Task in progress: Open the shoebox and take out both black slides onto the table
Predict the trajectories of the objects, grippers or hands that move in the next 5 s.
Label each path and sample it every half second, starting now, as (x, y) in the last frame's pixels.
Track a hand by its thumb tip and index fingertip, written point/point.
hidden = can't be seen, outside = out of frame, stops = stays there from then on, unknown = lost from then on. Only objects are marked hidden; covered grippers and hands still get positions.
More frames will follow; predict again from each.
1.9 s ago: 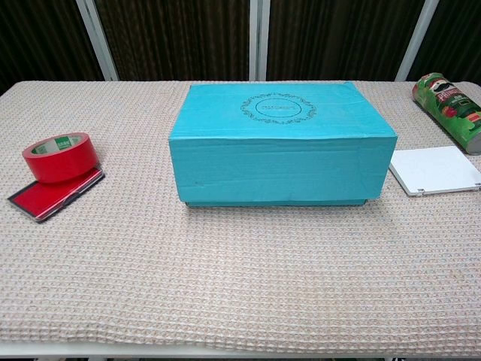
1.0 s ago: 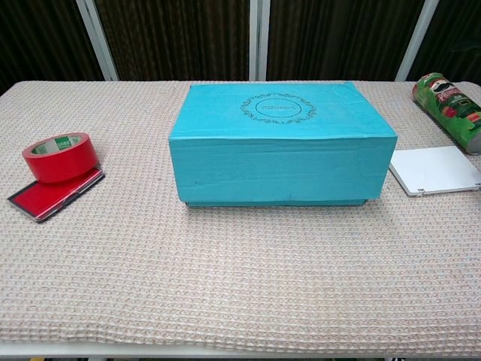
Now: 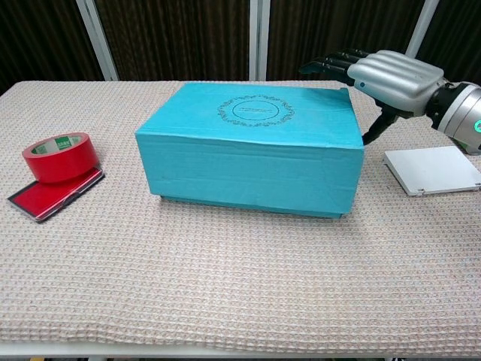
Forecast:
turquoise shoebox: (253, 149) (233, 149) (229, 122) (244, 117) (243, 133) (240, 141) (240, 141) (240, 141) (241, 145) stops
black slide sandal: hidden hidden (238, 154) (245, 155) (247, 155) (247, 154) (247, 154) (247, 155) (234, 141) (322, 38) (416, 84)
black slide sandal: hidden hidden (244, 132) (248, 133) (248, 132) (248, 132) (248, 132) (248, 132) (249, 140) stops
right robot hand: (357, 144)/(299, 71) (335, 132)/(300, 95) (335, 78)/(331, 55) (347, 35)/(355, 36) (345, 18)/(355, 11) (327, 101)/(302, 56) (288, 171)/(252, 129) (267, 170)/(236, 129) (263, 141)/(232, 113) (363, 32)/(357, 0) outside

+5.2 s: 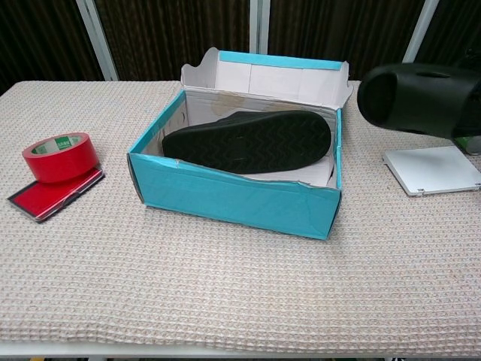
black slide sandal: (454, 102) (460, 86) (430, 149) stops
black slide sandal: (249, 141) (249, 141) (249, 141) (249, 141) (249, 141) (249, 141) (250, 137) (241, 93) (155, 42) (64, 79) (83, 121)
left robot hand: outside outside outside (125, 77)/(162, 21) (199, 129)/(230, 76) (212, 154)/(235, 106) (218, 159)/(233, 116) (210, 116)/(220, 70) (125, 68)/(130, 17) (36, 107)/(44, 55) (50, 151)/(65, 98)

